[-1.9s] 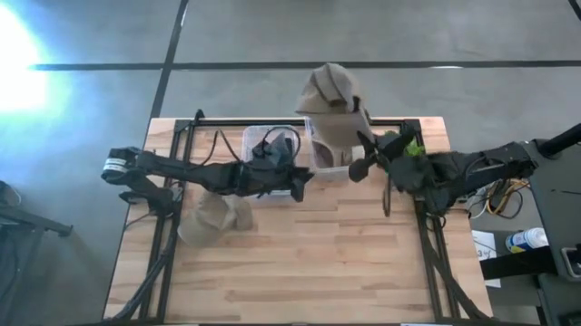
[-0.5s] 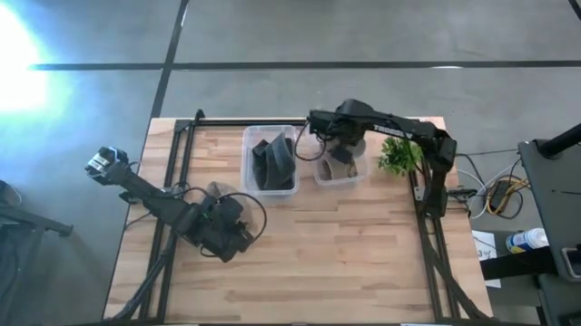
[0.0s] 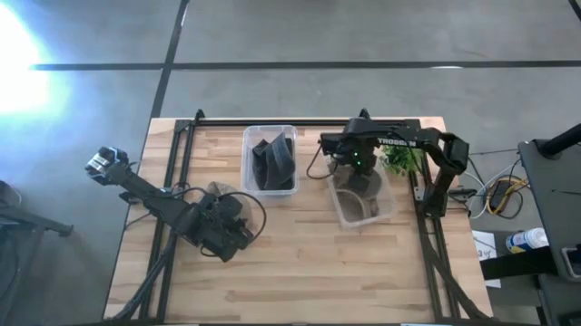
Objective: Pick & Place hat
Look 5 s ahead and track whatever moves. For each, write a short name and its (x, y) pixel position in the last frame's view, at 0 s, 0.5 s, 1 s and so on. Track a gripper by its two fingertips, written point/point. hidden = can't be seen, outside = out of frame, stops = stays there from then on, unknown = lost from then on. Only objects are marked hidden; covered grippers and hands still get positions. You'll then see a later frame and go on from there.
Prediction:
tan cap: (360, 176) (347, 167) (345, 165) stops
beige cap: (226, 208) (227, 208) (227, 208) (226, 207) (249, 221) (269, 233) (273, 238) (274, 242) (273, 246) (278, 250) (282, 250)
clear plastic bin: (360, 189) (352, 181) (351, 178) stops
brown cap with pale brim edge: (357, 204) (350, 195) stops
robot's left gripper: (242, 214)/(248, 219) (232, 214)/(239, 220) (200, 224)/(207, 229) (214, 214)/(220, 220) (253, 235)/(258, 237) (248, 226)/(253, 233) (230, 230)/(235, 236) (246, 250)/(250, 255) (247, 259)/(250, 265) (269, 281)/(269, 288) (266, 244)/(268, 254)
robot's right gripper: (367, 174)/(367, 174) (354, 165)/(355, 162) (348, 163)/(351, 151) (341, 182)/(343, 167) (330, 203)/(331, 188) (328, 226)/(329, 211) (302, 261)/(305, 250) (300, 270)/(308, 263) (283, 263)/(292, 257) (280, 247)/(289, 238) (303, 281)/(313, 275)

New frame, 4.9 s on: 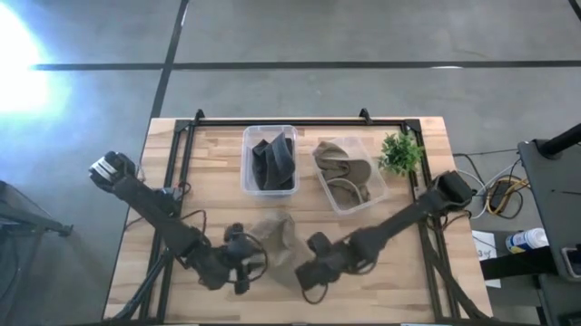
beige cap: (282, 249) (278, 252) (277, 255) (277, 259) (286, 246) (310, 208) (365, 148) (346, 174) (338, 178) stops
robot's left gripper: (266, 256)/(267, 266) (259, 239)/(261, 247) (260, 262)/(262, 270) (262, 271)/(264, 279) (266, 273)/(268, 281) (269, 255)/(271, 265) (268, 244)/(271, 254) stops
robot's right gripper: (302, 272)/(312, 265) (301, 282)/(311, 279) (294, 276)/(304, 273) (288, 274)/(297, 271) (289, 270)/(291, 268) (318, 228)/(318, 228) (373, 156)/(373, 156) (356, 183)/(356, 183) (346, 190)/(346, 190) (339, 180)/(342, 178) (344, 179)/(353, 173)

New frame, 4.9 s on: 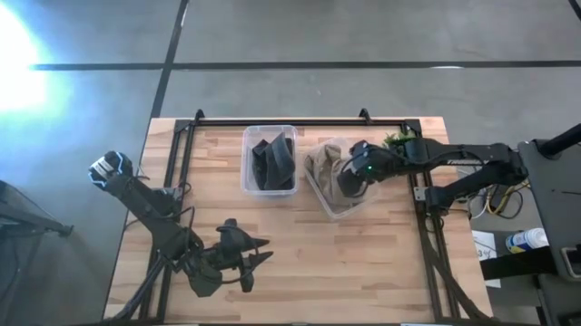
beige cap: (338, 174) (342, 176) (345, 177) (344, 178) (347, 181) (346, 179) stops
robot's left gripper: (269, 242)/(273, 251) (269, 242)/(273, 251) (269, 242)/(273, 251) (269, 242)/(273, 250) (270, 238)/(274, 246) (277, 219)/(276, 228) (270, 200)/(269, 209) (257, 206)/(252, 214) (230, 203)/(225, 210) (228, 202)/(223, 209) (223, 201)/(217, 207)
robot's right gripper: (340, 180)/(349, 175) (347, 162)/(355, 155) (318, 160)/(327, 153) (319, 177)/(327, 170) (327, 157)/(335, 149) (369, 188)/(374, 177) (383, 204)/(383, 193) (387, 207)/(382, 197) (386, 206)/(381, 195) (375, 209)/(373, 198) (374, 210)/(373, 199)

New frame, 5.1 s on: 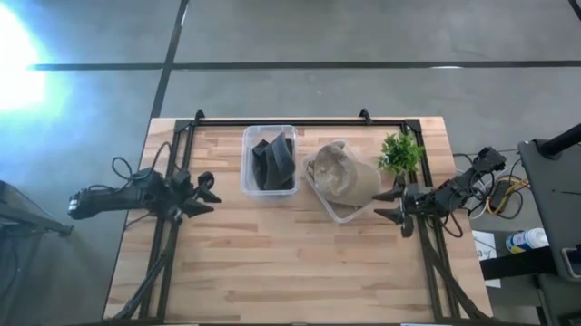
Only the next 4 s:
robot's left gripper: (222, 202)/(217, 208) (229, 193)/(227, 202) stops

